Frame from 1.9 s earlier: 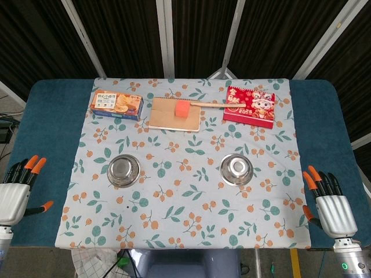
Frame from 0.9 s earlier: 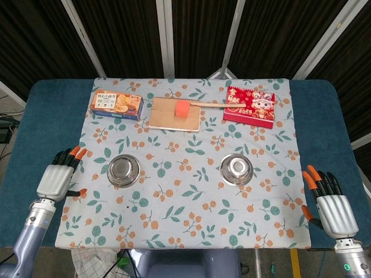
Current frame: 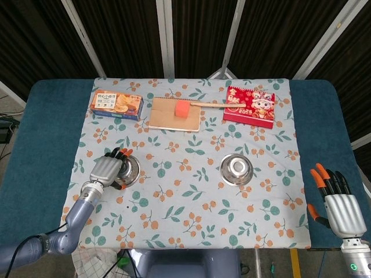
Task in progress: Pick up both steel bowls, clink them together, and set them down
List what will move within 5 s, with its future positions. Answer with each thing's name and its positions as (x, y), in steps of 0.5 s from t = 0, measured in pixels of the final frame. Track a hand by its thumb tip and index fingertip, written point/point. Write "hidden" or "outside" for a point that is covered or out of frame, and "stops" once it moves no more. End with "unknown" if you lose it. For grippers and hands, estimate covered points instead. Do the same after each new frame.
left robot hand: (126, 187)/(132, 151) (128, 186)/(132, 152) (123, 185)/(129, 156) (125, 182)/(130, 154) (121, 180)/(128, 150) (118, 183)/(125, 153) stops
right robot hand: (308, 204)/(311, 170) (310, 204)/(313, 169) (309, 204)/(312, 170) (308, 203)/(310, 169) (281, 197)/(274, 165) (259, 181)/(248, 153) (252, 182)/(240, 155) (248, 182)/(236, 154) (242, 183)/(231, 155) (239, 182)/(226, 155) (238, 183)/(226, 156)

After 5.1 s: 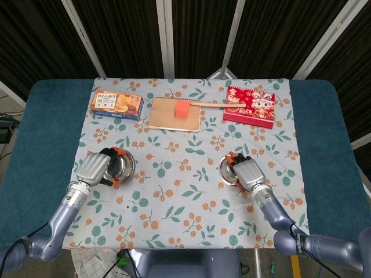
steel bowl: (119, 166) (117, 166) (117, 166) (120, 165) (129, 158) (138, 157) (143, 159) (150, 161) (156, 163) (162, 166) (164, 167)
steel bowl: (235, 170) (237, 170) (242, 163) (251, 153) (264, 149) (267, 149) (237, 156) (214, 158) (199, 161) (186, 166) (185, 166)
left robot hand: (118, 182)/(126, 152) (117, 182)/(124, 152) (117, 182)/(124, 152) (120, 181)/(126, 151) (129, 175)/(132, 143) (139, 176)/(139, 143) (144, 177)/(145, 144) (150, 179)/(152, 146) (156, 182)/(159, 148) (161, 184)/(166, 151) (163, 186)/(168, 153)
right robot hand: (238, 184)/(226, 156) (239, 183)/(229, 156) (244, 177)/(237, 148) (251, 167)/(249, 136) (262, 161)/(267, 132) (264, 159)/(271, 132) (235, 166)/(239, 140) (213, 166)/(217, 143) (197, 168)/(203, 146) (184, 174)/(191, 151) (183, 174)/(190, 151)

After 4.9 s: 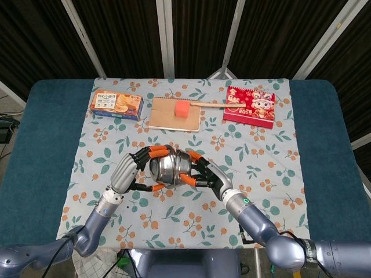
steel bowl: (164, 167) (162, 170) (161, 169) (170, 170) (176, 172) (174, 176) (165, 174) (155, 168) (146, 174) (146, 177) (147, 179)
steel bowl: (183, 167) (197, 162) (205, 160) (196, 164) (192, 166) (198, 163) (221, 153) (247, 153) (257, 165) (255, 177) (253, 184)
left robot hand: (164, 185)/(169, 152) (161, 189)/(166, 155) (160, 189)/(165, 155) (168, 189)/(174, 156) (175, 190)/(181, 157) (173, 194)/(180, 162) (163, 192)/(171, 160) (151, 185)/(161, 154) (143, 190)/(154, 161) (143, 193)/(154, 161) (144, 194)/(155, 159)
right robot hand: (180, 175)/(187, 152) (195, 169)/(202, 147) (203, 167)/(209, 146) (194, 172)/(200, 150) (190, 175)/(196, 152) (197, 170)/(203, 148) (218, 163)/(226, 138) (244, 166)/(252, 136) (256, 180)/(259, 150) (256, 193)/(254, 164) (254, 200)/(250, 171)

